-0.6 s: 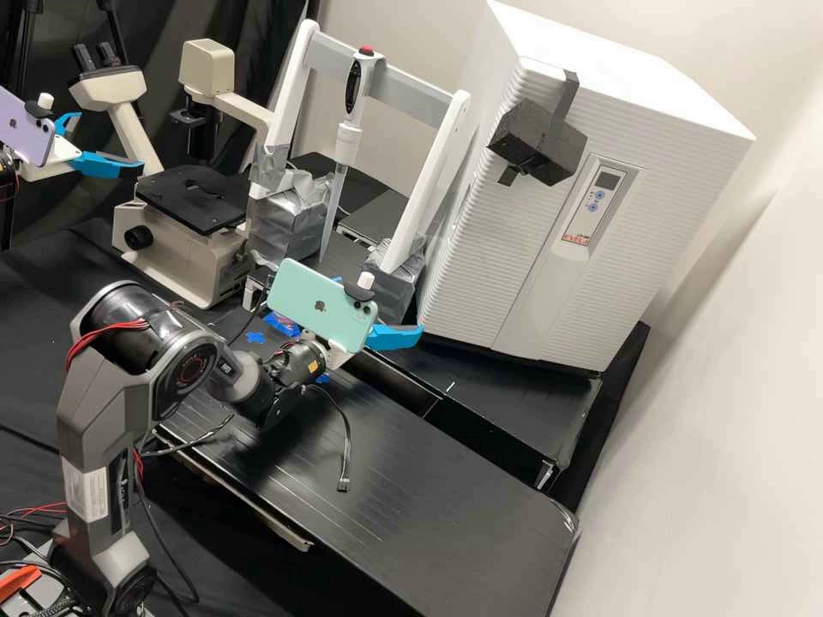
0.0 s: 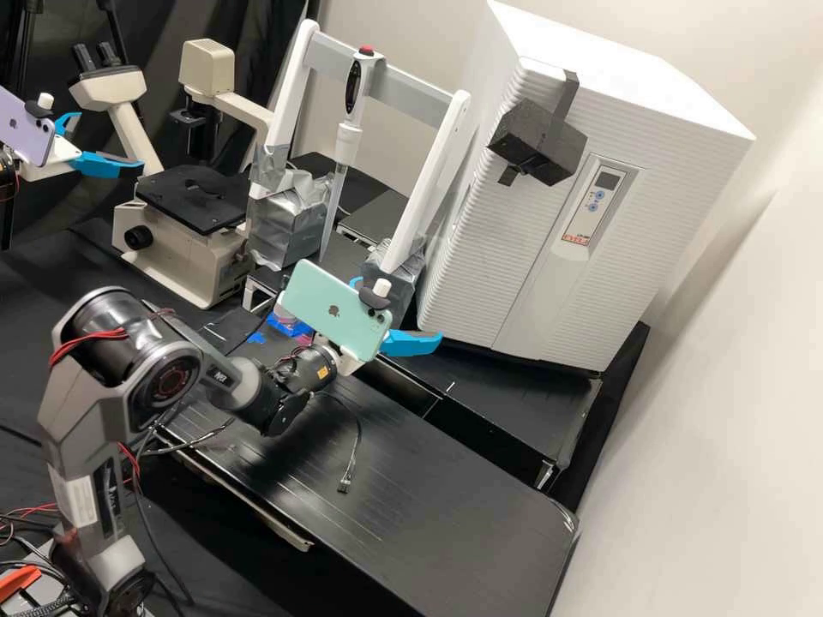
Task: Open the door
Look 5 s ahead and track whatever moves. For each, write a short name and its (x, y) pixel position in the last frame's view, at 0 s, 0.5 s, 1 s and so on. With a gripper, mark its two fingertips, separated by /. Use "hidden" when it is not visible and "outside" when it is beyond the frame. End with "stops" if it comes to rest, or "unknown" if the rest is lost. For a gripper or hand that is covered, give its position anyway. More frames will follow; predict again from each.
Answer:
right gripper: (441, 335)/(365, 276) (477, 309)/(398, 247) (512, 282)/(431, 217) (535, 266)/(454, 199) (537, 265)/(458, 198) (536, 263)/(458, 197) (531, 255)/(461, 197) (520, 242)/(465, 198) (510, 231)/(466, 199) (502, 224)/(467, 201) (496, 224)/(468, 206)

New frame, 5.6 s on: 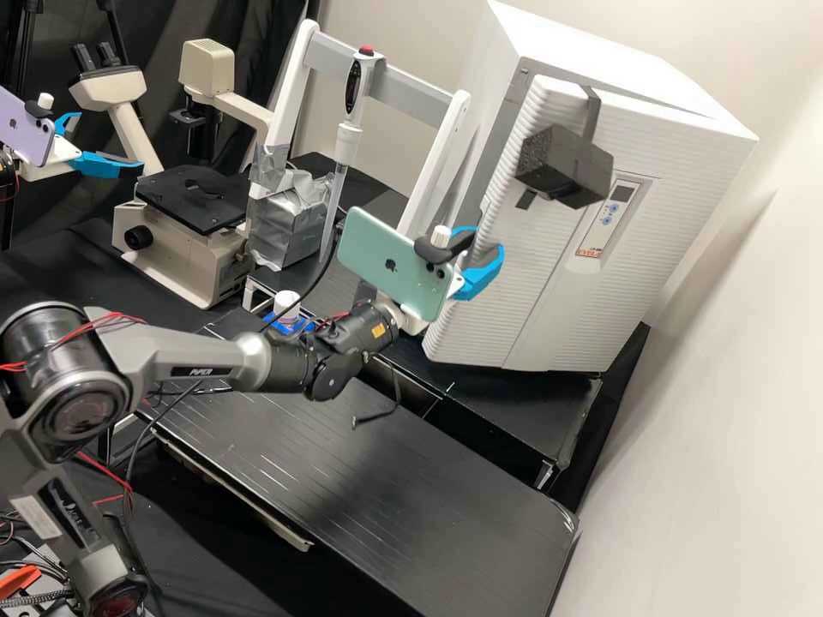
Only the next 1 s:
white incubator door: (580, 235) (598, 255) (623, 282)
right gripper: (502, 247)/(478, 229) (529, 287)/(509, 269) (534, 322)/(508, 288)

